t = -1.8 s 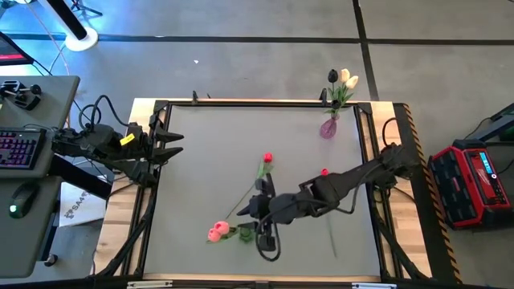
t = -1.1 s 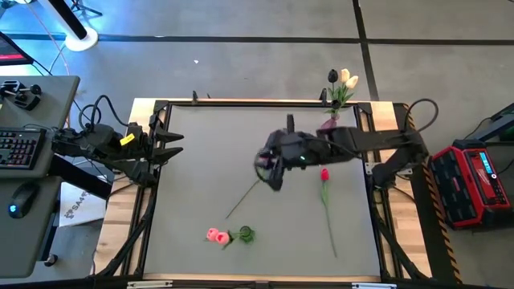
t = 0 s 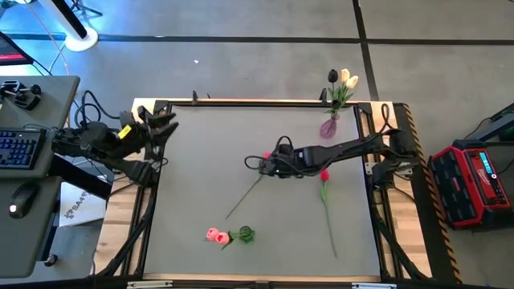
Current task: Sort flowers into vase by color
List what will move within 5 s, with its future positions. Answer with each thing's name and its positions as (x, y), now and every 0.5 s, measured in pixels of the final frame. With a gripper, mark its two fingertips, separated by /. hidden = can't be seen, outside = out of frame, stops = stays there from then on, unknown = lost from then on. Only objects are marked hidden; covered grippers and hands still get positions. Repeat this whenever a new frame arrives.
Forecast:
red tulip: (254, 182) (254, 182) (254, 182) (251, 178) (234, 161) (226, 146) (218, 132) (212, 132) (207, 133) (207, 134) (224, 136)
robot's left gripper: (177, 116)/(180, 124) (171, 109)/(176, 114) (176, 114)/(180, 120) (176, 116)/(181, 122) (175, 117)/(181, 124) (181, 124)/(186, 132) (189, 133)/(193, 140) (195, 134)/(198, 142) (191, 132)/(194, 140) (187, 129)/(189, 136) (181, 125)/(184, 133)
robot's right gripper: (268, 171)/(274, 172) (260, 171)/(264, 172) (258, 175)/(262, 176) (260, 172)/(260, 172) (240, 155)/(240, 155) (227, 142)/(227, 142) (220, 128)/(220, 128) (210, 119)/(210, 119) (206, 124)/(206, 124) (207, 134)/(207, 134) (225, 134)/(225, 134)

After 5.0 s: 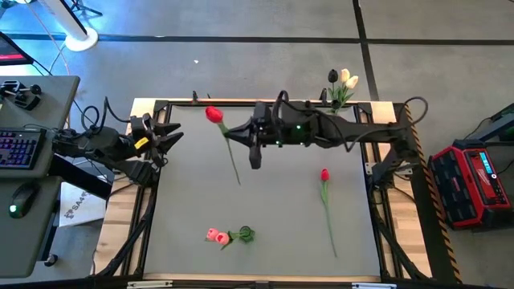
red tulip: (224, 136) (240, 149) (236, 176) (234, 188) (231, 201) (230, 211) (238, 211) (239, 224) (237, 236) stops
robot's right gripper: (225, 134)/(225, 134) (245, 149)/(245, 149) (240, 174)/(240, 174) (241, 201)/(241, 201) (233, 209)/(233, 209) (232, 209)/(232, 209) (241, 211)/(241, 211) (241, 224)/(241, 224) (241, 235)/(240, 228) (246, 239)/(242, 226) (259, 196)/(262, 184)

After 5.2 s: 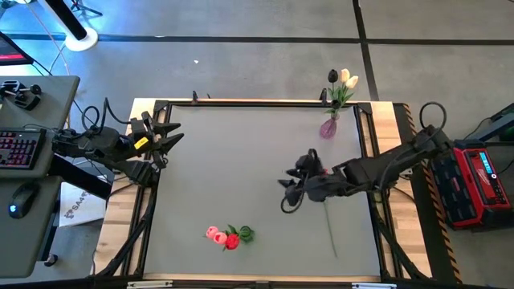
red tulip: (327, 206) (327, 206) (327, 206) (326, 206) (325, 205) (324, 204) (317, 197) (303, 186) (282, 164) (255, 158) (242, 178)
robot's right gripper: (276, 181)/(282, 173) (310, 182)/(316, 181) (314, 198)/(319, 198) (323, 199)/(329, 198) (320, 201)/(326, 200) (321, 197)/(321, 197) (314, 194)/(315, 194) (301, 187)/(301, 187) (283, 163)/(283, 163) (255, 158)/(255, 158) (233, 190)/(233, 190)

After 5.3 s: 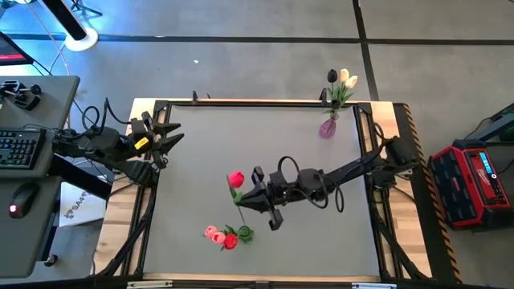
red tulip: (237, 193) (241, 203) (244, 205) (241, 203) (239, 200) (240, 197) (239, 193) (237, 191) (237, 191) (238, 191) (235, 201)
robot's right gripper: (236, 201)/(236, 201) (245, 216)/(245, 216) (246, 213)/(246, 213) (243, 214)/(243, 214) (240, 211)/(239, 209) (240, 209)/(239, 207) (239, 204)/(238, 203) (238, 203)/(238, 202) (240, 201)/(239, 200) (238, 202)/(238, 201) (237, 206)/(237, 203)

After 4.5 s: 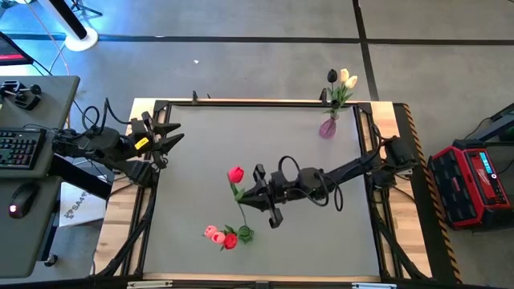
red tulip: (238, 191) (235, 201) (232, 210) (225, 215) stops
robot's left gripper: (181, 126)/(184, 134) (181, 126)/(184, 134) (181, 126)/(184, 134) (181, 126)/(184, 134) (181, 126)/(184, 134) (181, 126)/(184, 134) (181, 126)/(184, 134) (181, 125)/(184, 133) (180, 121)/(182, 128) (180, 121)/(181, 124) (165, 125)/(165, 125)
robot's right gripper: (238, 202)/(238, 201) (237, 206)/(237, 203) (241, 215)/(237, 205) (245, 199)/(242, 190) (260, 172)/(258, 165) (283, 161)/(283, 159) (304, 165)/(305, 164) (304, 163)/(304, 163) (309, 147)/(309, 147) (294, 153)/(294, 153) (312, 150)/(312, 150)

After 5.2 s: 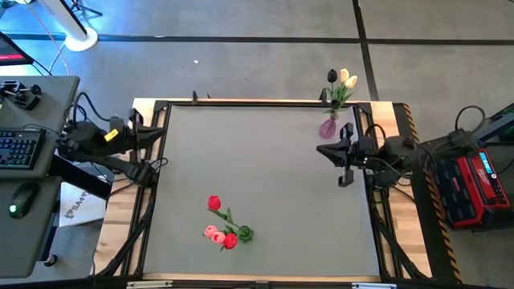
robot's left gripper: (166, 130)/(166, 130) (181, 141)/(181, 141) (171, 132)/(171, 132) (185, 142)/(185, 142) (190, 142)/(190, 142) (184, 135)/(184, 135) (193, 144)/(193, 144) (188, 139)/(188, 139) (192, 145)/(192, 145) (193, 146)/(193, 146) (196, 149)/(196, 149)
robot's right gripper: (317, 148)/(317, 148) (313, 148)/(313, 148) (329, 139)/(329, 139) (326, 144)/(326, 144) (324, 150)/(324, 150) (326, 152)/(326, 152) (328, 154)/(328, 154) (332, 154)/(332, 154) stops

